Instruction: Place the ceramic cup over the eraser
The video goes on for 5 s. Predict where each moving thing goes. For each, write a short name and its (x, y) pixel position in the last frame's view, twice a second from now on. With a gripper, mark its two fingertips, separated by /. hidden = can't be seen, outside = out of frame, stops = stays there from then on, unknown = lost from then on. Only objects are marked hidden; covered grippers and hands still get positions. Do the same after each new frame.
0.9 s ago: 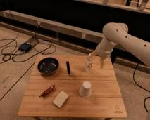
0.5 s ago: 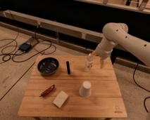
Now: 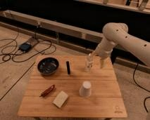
robot's right gripper: (100, 70)/(90, 60) (100, 70)/(90, 60) (100, 70)/(90, 60) (100, 71)/(90, 61) (100, 80)/(88, 70) (96, 88)/(83, 79) (92, 90)/(79, 83) (92, 91)/(79, 84) (91, 92)/(79, 84) (91, 93)/(79, 85) (88, 91)/(82, 87)

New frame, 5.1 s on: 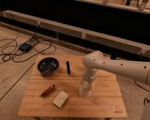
white ceramic cup: (85, 89) (85, 88) (83, 81) (80, 73) (76, 67) (72, 62) (69, 61) (69, 62) (69, 64) (69, 67) (69, 69)
robot's right gripper: (87, 90)/(83, 87) (85, 87)/(84, 87) (84, 80)/(83, 79) (80, 72)/(78, 71) (75, 64)/(73, 63) (72, 61)/(71, 61) (69, 60)/(67, 60) (68, 60)/(66, 60) (70, 64)/(65, 63) (75, 67)/(62, 65) (75, 68)/(61, 65)

